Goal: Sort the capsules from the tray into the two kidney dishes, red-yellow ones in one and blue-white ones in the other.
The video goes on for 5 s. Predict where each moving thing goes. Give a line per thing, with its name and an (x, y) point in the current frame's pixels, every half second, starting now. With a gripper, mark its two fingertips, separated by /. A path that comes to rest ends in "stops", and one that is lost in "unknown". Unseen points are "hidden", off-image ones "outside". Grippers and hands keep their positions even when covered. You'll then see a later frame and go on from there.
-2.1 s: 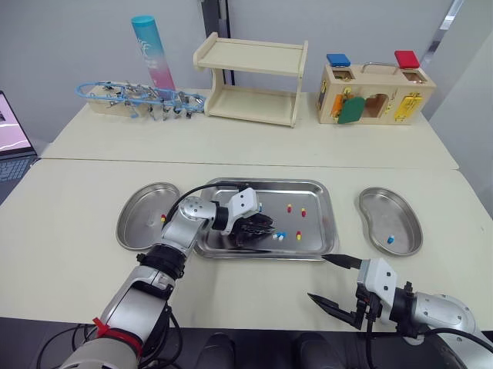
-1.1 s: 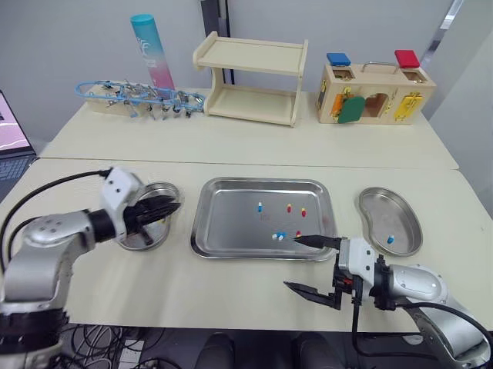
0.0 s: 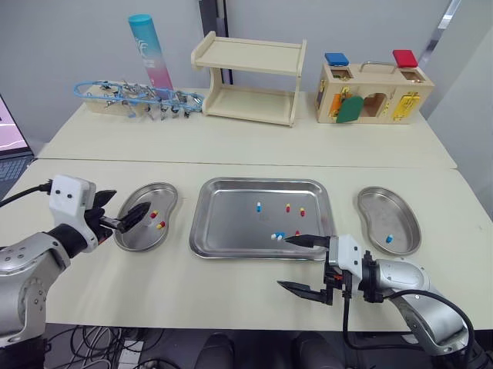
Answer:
left gripper: (117, 191)/(151, 202) (51, 209)/(92, 219) (40, 258)/(81, 267) (82, 280)/(115, 299) (165, 264)/(185, 297) (181, 252)/(201, 286) (183, 249)/(203, 283) (182, 250)/(203, 283) (183, 249)/(203, 282) (184, 248)/(204, 281) (193, 250)/(211, 286)
right gripper: (284, 239)/(277, 281) (301, 239)/(292, 279) (381, 242)/(367, 276) (432, 246)/(415, 275) (444, 247)/(424, 275) (403, 233)/(386, 260) (283, 206)/(271, 228) (258, 204)/(257, 218) (256, 205)/(255, 217) (253, 206)/(253, 215) (273, 209)/(274, 215)

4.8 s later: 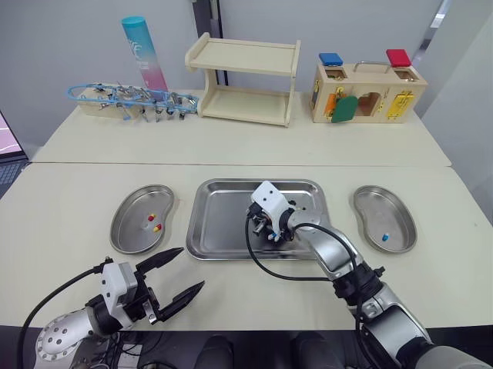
left gripper: (185, 248)/(205, 281) (205, 253)/(219, 294) (220, 256)/(230, 302) (225, 254)/(234, 301) (176, 256)/(192, 293) (94, 263)/(122, 284) (66, 266)/(99, 281) (82, 263)/(114, 281) (109, 260)/(137, 282) (141, 257)/(165, 285) (179, 259)/(199, 294)
right gripper: (252, 207)/(252, 214) (305, 213)/(306, 217) (359, 219)/(358, 222) (395, 210)/(377, 219) (416, 213)/(392, 232) (435, 230)/(418, 259) (437, 237)/(425, 269) (425, 235)/(416, 270) (399, 233)/(393, 271) (364, 230)/(362, 271) (310, 220)/(308, 251)

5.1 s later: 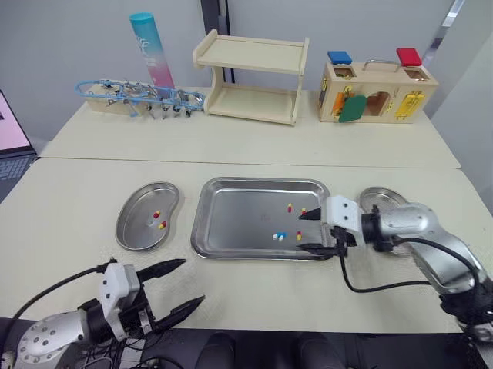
blue-white capsule: (276, 235) (276, 235) (276, 235) (276, 235) (303, 232) (337, 227) (371, 222) (403, 228) (409, 235) stops
left gripper: (186, 260)/(206, 296) (204, 258)/(221, 297) (203, 264)/(220, 303) (203, 270)/(218, 309) (212, 262)/(227, 303) (225, 250)/(237, 294) (237, 238)/(248, 285) (245, 235)/(255, 284) (238, 230)/(251, 274) (89, 224)/(124, 239) (43, 262)/(80, 271)
right gripper: (298, 218)/(296, 246) (280, 221)/(279, 236) (277, 225)/(276, 237) (275, 229)/(274, 239) (302, 227)/(301, 235) (337, 223)/(335, 230) (371, 220)/(369, 225) (404, 226)/(401, 231) (411, 213)/(394, 241) (438, 224)/(423, 254) (448, 233)/(437, 263)

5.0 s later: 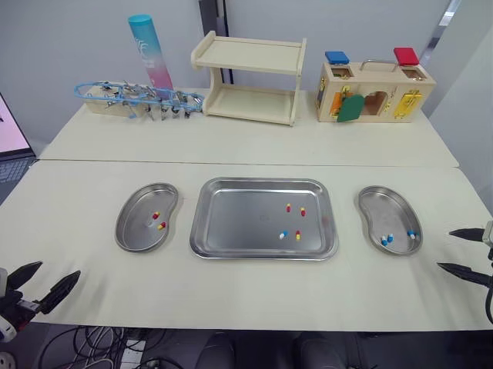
blue-white capsule: (283, 234) (283, 234) (283, 234) (283, 234) (283, 234) (283, 234) (283, 234) (321, 231) (359, 228) (390, 224) (392, 214)
left gripper: (43, 262)/(80, 271) (72, 268)/(103, 284) (125, 268)/(151, 293) (179, 268)/(199, 303) (223, 266)/(240, 308) (224, 265)/(240, 307) (225, 262)/(243, 303) (235, 260)/(250, 303) (245, 258)/(257, 304) (246, 255)/(257, 301) (212, 245)/(231, 282)
right gripper: (448, 233)/(437, 263) (447, 232)/(435, 262) (404, 227)/(398, 254) (360, 222)/(360, 246) (310, 220)/(313, 241) (277, 221)/(282, 238) (280, 228)/(283, 239) (320, 227)/(321, 235) (360, 225)/(358, 231) (390, 224)/(386, 232) (381, 226)/(375, 249)

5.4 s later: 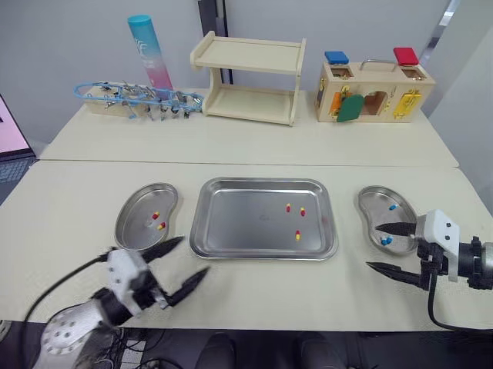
left gripper: (185, 237)/(210, 267) (110, 250)/(141, 270) (35, 263)/(72, 273) (73, 241)/(106, 258) (144, 216)/(169, 242) (205, 202)/(223, 229) (246, 198)/(257, 220) (280, 195)/(285, 213) (286, 200)/(290, 214) (292, 204)/(295, 215) (276, 207)/(278, 215)
right gripper: (374, 228)/(366, 262) (413, 224)/(400, 256) (451, 220)/(434, 251) (410, 218)/(393, 252) (366, 226)/(348, 260) (346, 235)/(325, 266) (341, 239)/(319, 269) (337, 241)/(315, 271) (336, 238)/(313, 267) (336, 235)/(311, 263) (329, 234)/(305, 263)

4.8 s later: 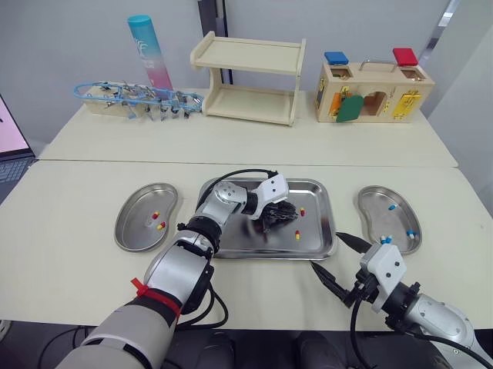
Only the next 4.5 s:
left gripper: (295, 207)/(297, 215) (248, 207)/(250, 213) (201, 207)/(203, 212) (158, 203)/(161, 206) (130, 193)/(155, 203) (96, 195)/(132, 205) (39, 253)/(80, 257) (10, 284)/(53, 284) (3, 284)/(47, 284) (6, 279)/(49, 281)
right gripper: (335, 233)/(310, 261) (319, 234)/(299, 267) (303, 236)/(288, 272) (290, 237)/(279, 277) (285, 236)/(275, 276) (285, 232)/(276, 272) (339, 233)/(325, 269) (415, 230)/(398, 262) (443, 229)/(427, 259) (440, 230)/(426, 262)

